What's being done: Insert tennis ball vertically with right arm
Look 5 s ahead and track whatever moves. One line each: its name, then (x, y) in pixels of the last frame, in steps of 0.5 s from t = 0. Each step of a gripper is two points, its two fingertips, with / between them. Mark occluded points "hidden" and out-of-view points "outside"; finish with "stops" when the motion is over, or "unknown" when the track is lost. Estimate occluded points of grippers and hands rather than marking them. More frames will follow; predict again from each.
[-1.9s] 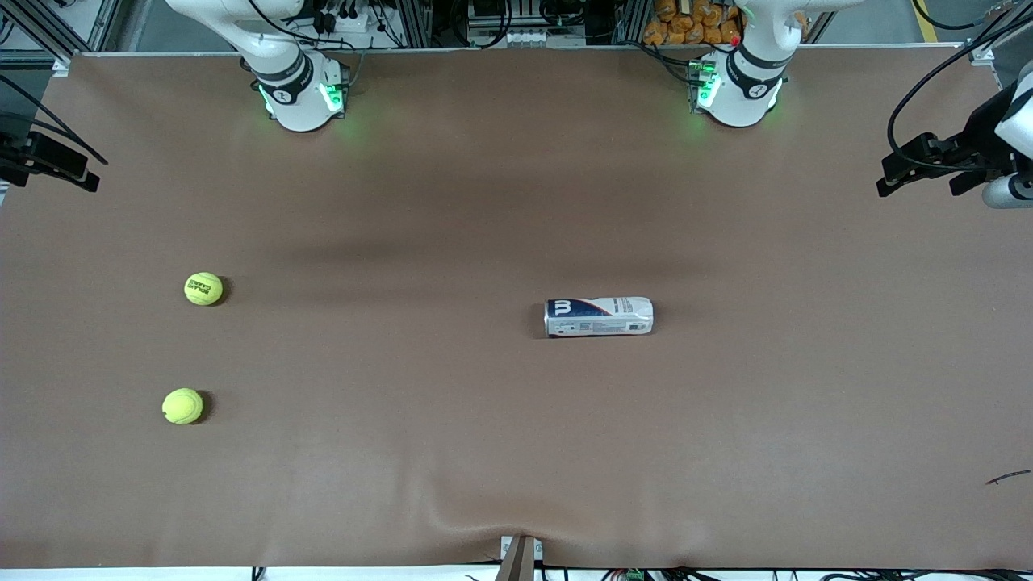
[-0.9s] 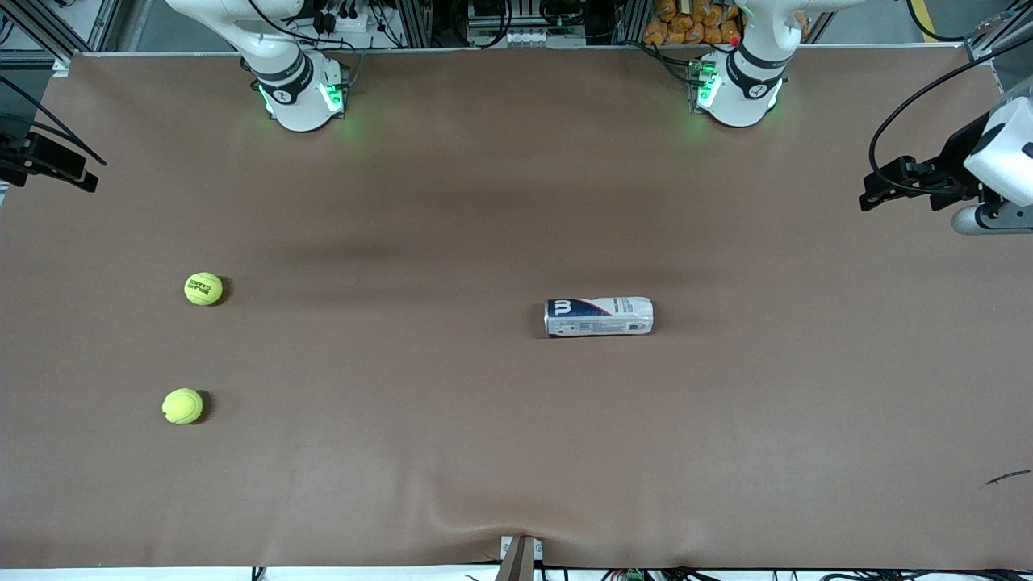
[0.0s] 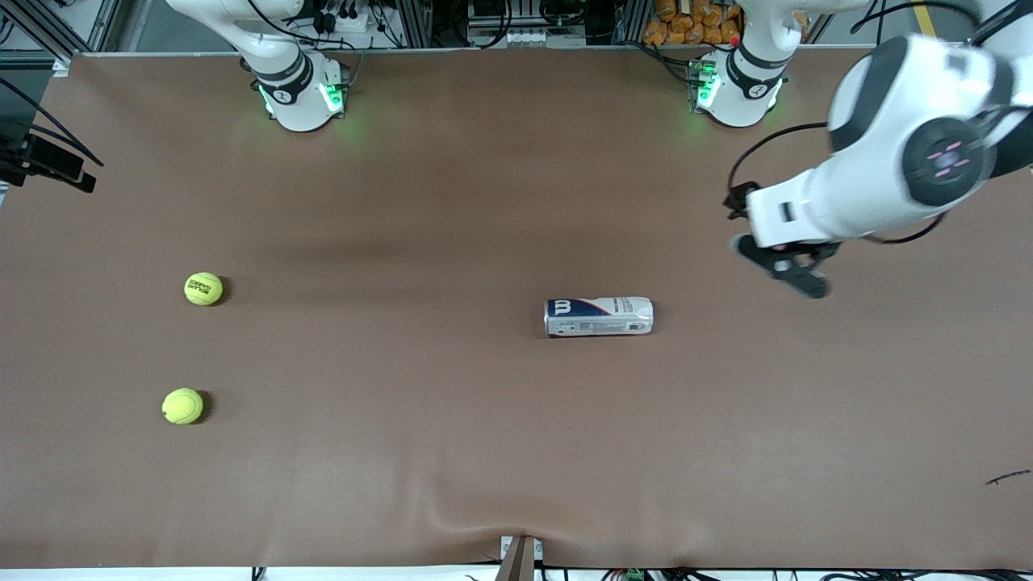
tennis ball can: (599, 316) (599, 316) (599, 316) (599, 316) (599, 316) (599, 315) (599, 314) (599, 313) (597, 312) (578, 307) (526, 305)
robot's left gripper: (732, 216)/(782, 246) (662, 222)/(688, 269) (617, 259)/(624, 307) (599, 279)/(599, 323) (597, 284)/(599, 327) (596, 289)/(597, 331) (593, 292)/(593, 332) (595, 292)/(595, 332) (593, 297)/(593, 329) (570, 292)/(572, 325) (523, 291)/(525, 325)
robot's right gripper: (26, 180)/(91, 185) (27, 180)/(91, 186) (28, 180)/(92, 186) (29, 180)/(93, 186) (30, 181)/(94, 187) (33, 184)/(96, 190) stops

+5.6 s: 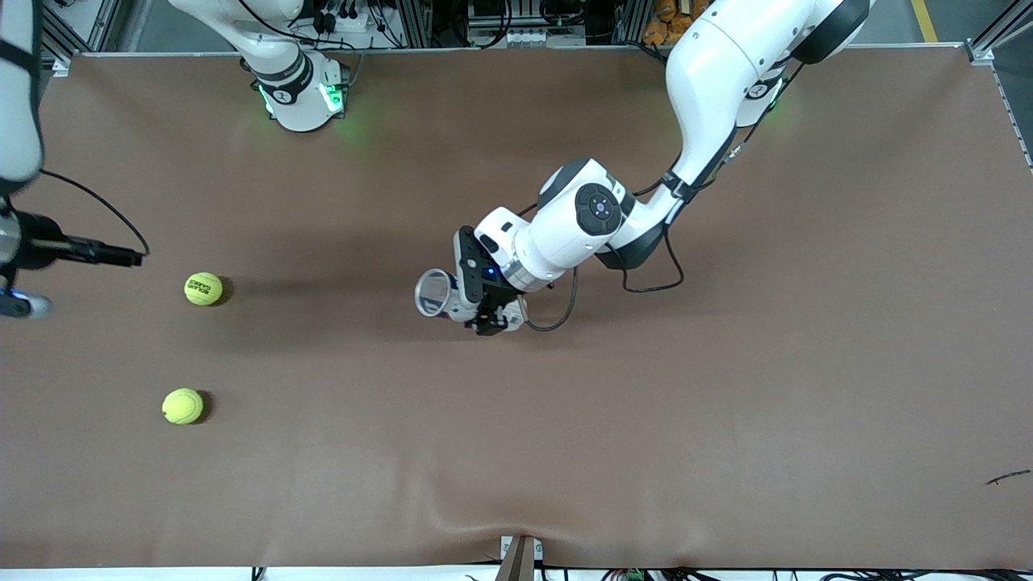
tennis ball can: (468, 303) (466, 309) (465, 314) (463, 319) (459, 309) (456, 299) (454, 292) stops
yellow tennis ball: (203, 289) (203, 289) (203, 289) (204, 288) (206, 281) (208, 274) (249, 267) (338, 261) (396, 260) (433, 264) (443, 267)
robot's left gripper: (464, 290)/(468, 325) (427, 289)/(434, 323) (421, 294)/(431, 327) (460, 308)/(466, 344) (454, 300)/(456, 336) (441, 284)/(440, 320) (435, 276)/(435, 311) (442, 275)/(441, 309) stops
robot's right gripper: (87, 249)/(138, 258) (120, 274)/(167, 283) (162, 286)/(202, 296) (187, 280)/(224, 290) (187, 286)/(213, 293) (149, 271)/(181, 278) (263, 256)/(296, 267) (350, 245)/(381, 262) (387, 248)/(412, 272) (431, 249)/(454, 274) (436, 250)/(460, 276)

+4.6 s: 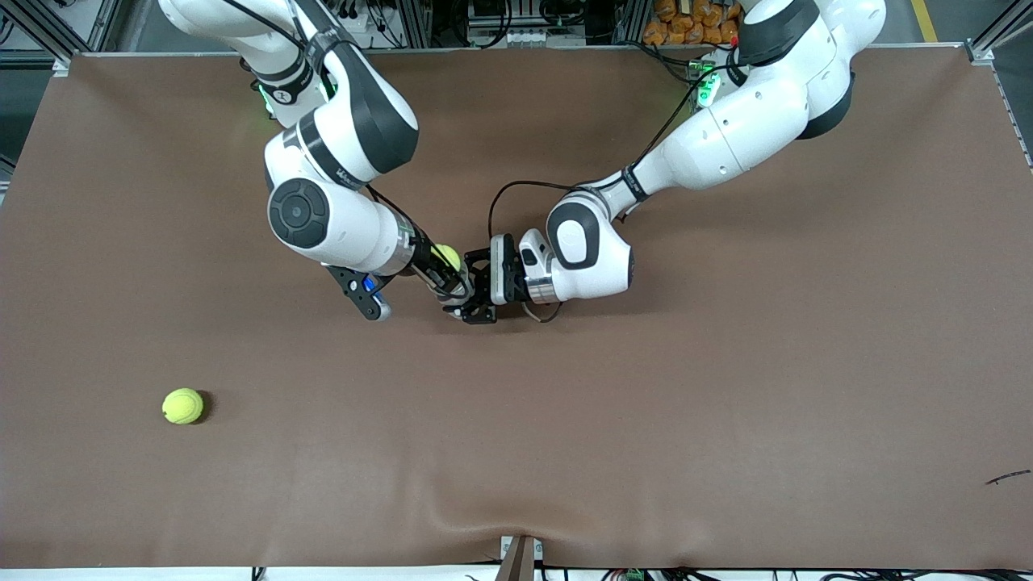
yellow tennis ball: (182, 405) (182, 405) (182, 405) (182, 405) (182, 405) (182, 406) (181, 406) (199, 396) (288, 345) (376, 294) (428, 260)
robot's right gripper: (434, 249)/(456, 274) (435, 248)/(462, 278) (408, 261)/(440, 298) (241, 324)/(277, 356) (157, 377)/(199, 400) (139, 408)/(183, 423) (158, 395)/(199, 409) (171, 400)/(200, 408) (251, 356)/(282, 369) (388, 280)/(416, 299) (419, 239)/(446, 261)

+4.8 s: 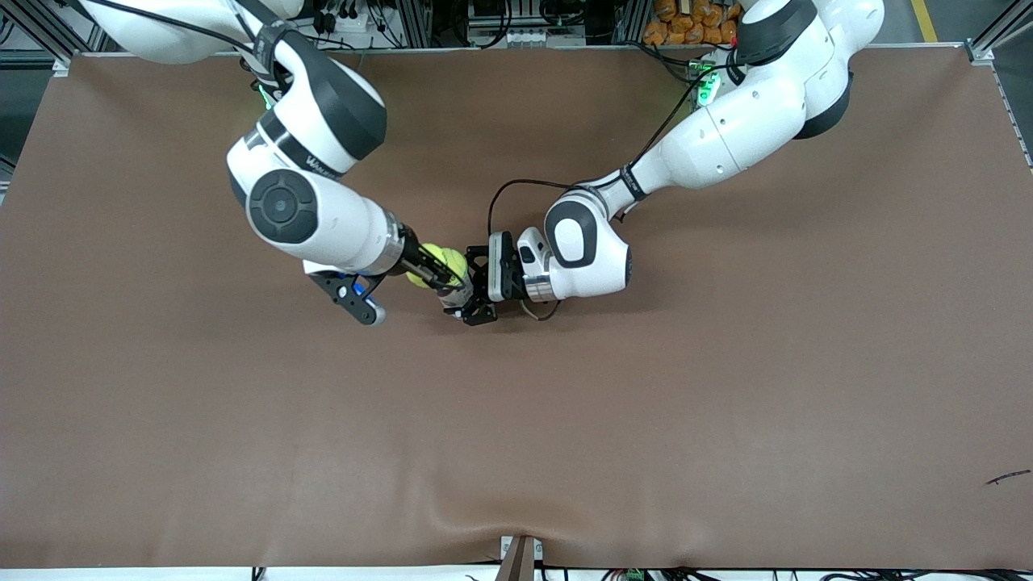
yellow tennis ball: (426, 265) (431, 254) (438, 253) (442, 258) (444, 264) (449, 272) (454, 278) stops
robot's left gripper: (446, 269)/(444, 311) (446, 269)/(444, 311) (447, 269)/(445, 311) (447, 269)/(445, 311) (447, 269)/(446, 311) (447, 269)/(446, 311) (450, 272)/(449, 315) (471, 274)/(471, 317) (491, 269)/(492, 312) (518, 274)/(518, 317) (569, 289)/(563, 335)
robot's right gripper: (417, 250)/(445, 271) (421, 236)/(448, 258) (431, 237)/(458, 259) (434, 244)/(460, 266) (434, 248)/(460, 269) (428, 244)/(465, 275) (414, 253)/(450, 287) (389, 261)/(426, 299) (333, 253)/(373, 289) (244, 264)/(294, 282) (202, 273)/(260, 279)

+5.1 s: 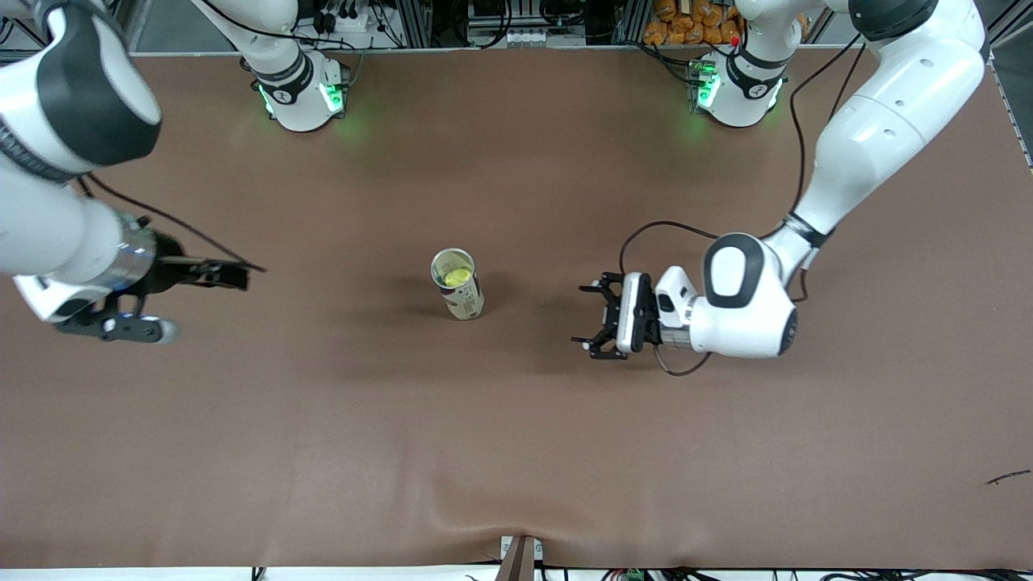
robot's left gripper: (579, 291)/(572, 338) (612, 294)/(606, 343) (668, 291)/(669, 338) (708, 261)/(735, 308) (791, 244)/(846, 266) (840, 217)/(906, 226) (882, 207)/(949, 207) (904, 172)/(969, 170) (901, 182)/(966, 180) stops
robot's right gripper: (186, 278)/(244, 284) (86, 285)/(145, 287) (16, 242)/(80, 242) outside/(50, 188) outside/(65, 170) (8, 166)/(78, 169) (22, 172)/(91, 174) (35, 185)/(102, 187) (34, 186)/(101, 187) (37, 191)/(104, 193) (38, 193)/(105, 195)

